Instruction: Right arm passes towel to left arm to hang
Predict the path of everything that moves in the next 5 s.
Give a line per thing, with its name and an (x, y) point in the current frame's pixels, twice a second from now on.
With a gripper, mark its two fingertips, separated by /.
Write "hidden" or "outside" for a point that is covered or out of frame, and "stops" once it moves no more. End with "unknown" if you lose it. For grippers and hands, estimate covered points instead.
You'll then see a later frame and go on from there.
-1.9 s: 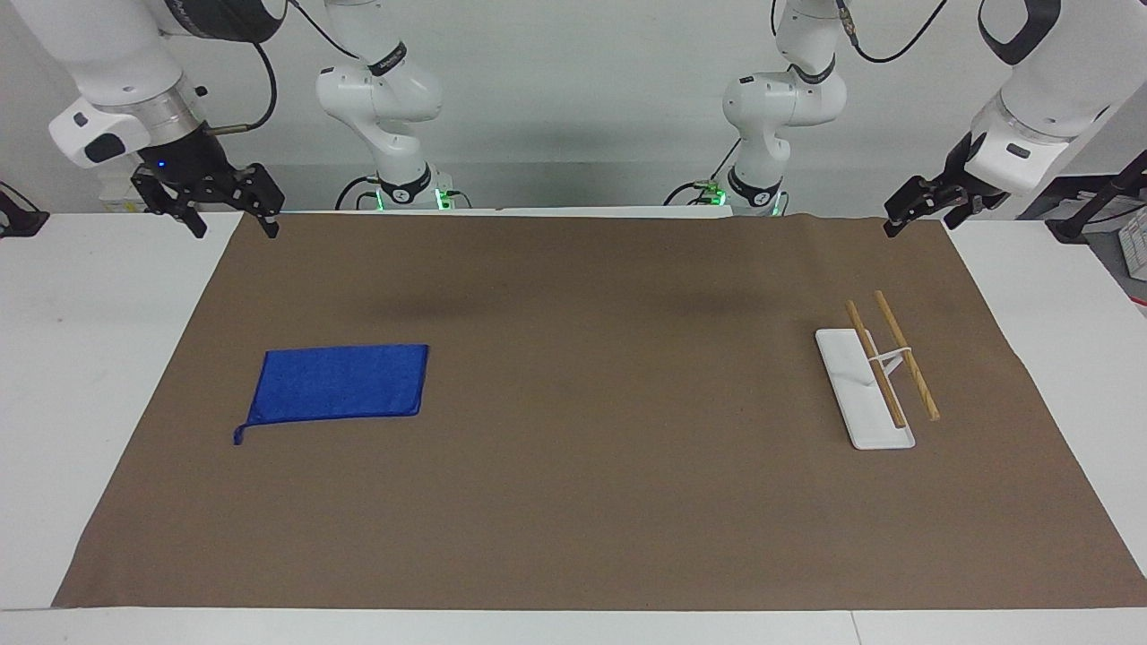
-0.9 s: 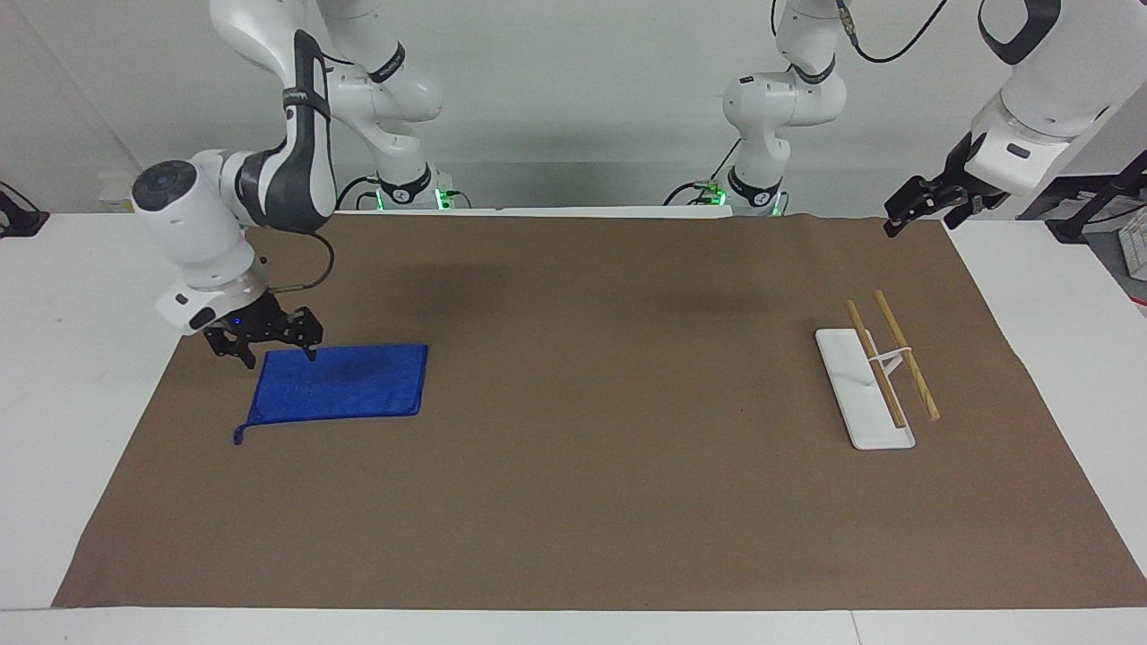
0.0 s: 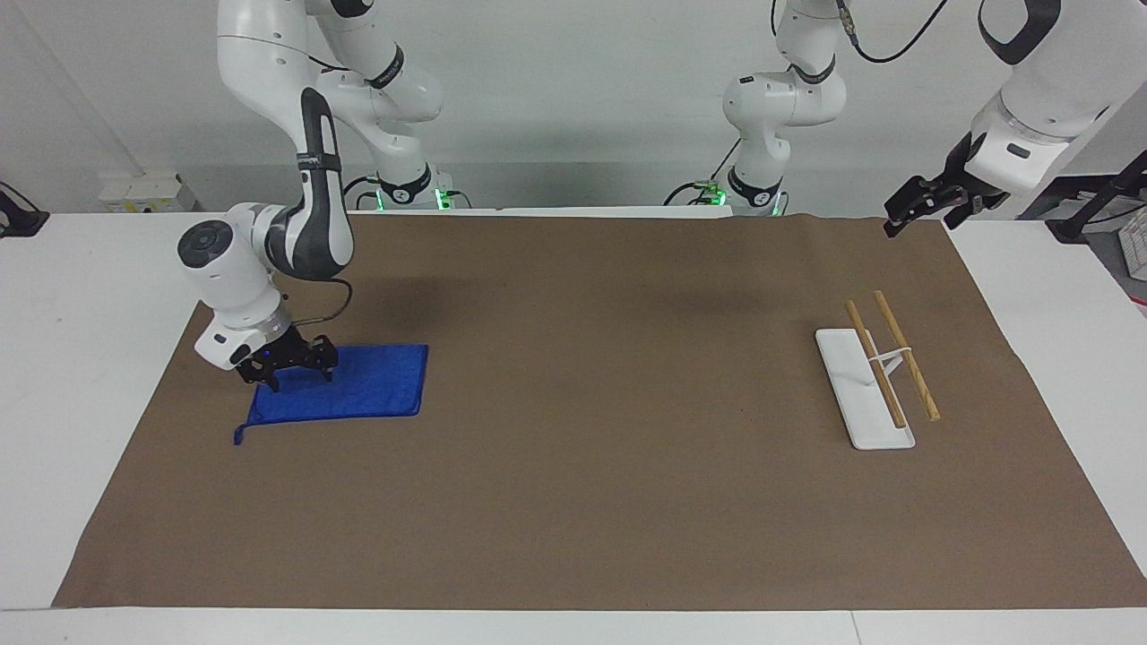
blue towel: (339, 383) (339, 383) (337, 383) (360, 379) (389, 374) (545, 348) (640, 313) (697, 296) (708, 289) stops
robot's left gripper: (893, 231)/(949, 223) (893, 231)/(949, 223) (893, 231)/(949, 223) (893, 231)/(949, 223) (893, 231)/(949, 223) (893, 231)/(948, 223) (875, 280)/(895, 246) (832, 311)/(816, 264) (788, 315)/(766, 268) (754, 326)/(731, 280) (745, 333)/(727, 299)
robot's right gripper: (281, 390)/(330, 380) (286, 390)/(331, 381) (297, 390)/(325, 385) (317, 390)/(320, 389) (380, 362)/(383, 363) (531, 326)/(533, 328) (634, 302)/(636, 304) (687, 271)/(688, 273) stops

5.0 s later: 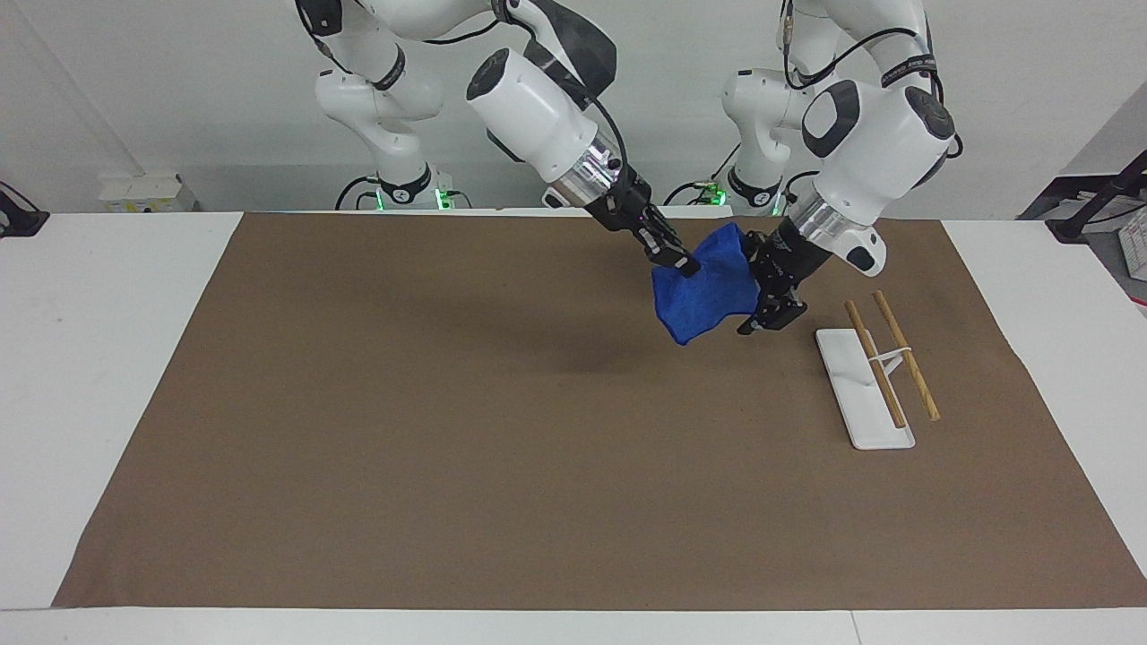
blue towel: (708, 287) (710, 290) (709, 296) (737, 331) (783, 352) (832, 359) (881, 364) (917, 366) (937, 375) (924, 376) (919, 369)
robot's left gripper: (745, 333)/(726, 296) (738, 320)/(738, 319) (738, 320)/(737, 319) (750, 326)/(749, 325) (798, 343)/(797, 342) (841, 349)/(841, 348) (905, 354)/(905, 353) (960, 365)/(960, 364) (1003, 369)/(1003, 369) (983, 362)/(983, 361) (977, 345)/(977, 344)
robot's right gripper: (694, 269)/(695, 271) (694, 269)/(695, 271) (694, 268)/(695, 272) (669, 267)/(695, 282) (530, 339)/(576, 335) (339, 330)/(395, 327) (251, 266)/(312, 269) (223, 267)/(285, 267) stops

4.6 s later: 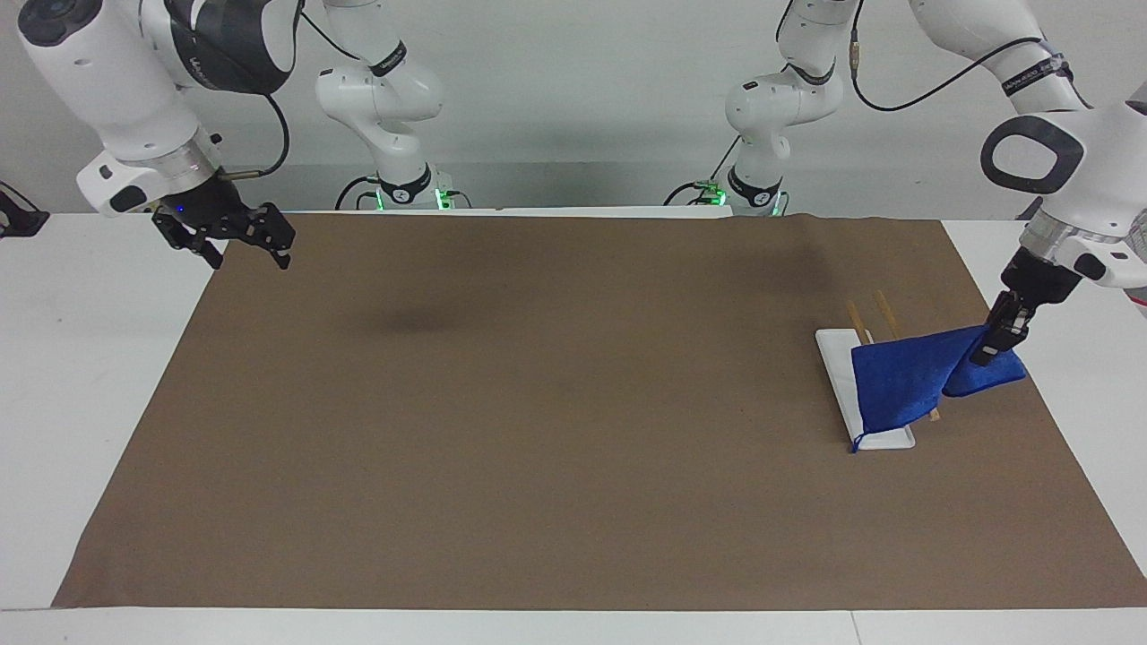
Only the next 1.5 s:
blue towel: (923, 376) (918, 368) (889, 377) (887, 378)
robot's left gripper: (980, 360)/(980, 360) (978, 344)/(978, 343) (979, 343)/(983, 328) (982, 322)/(1003, 292)

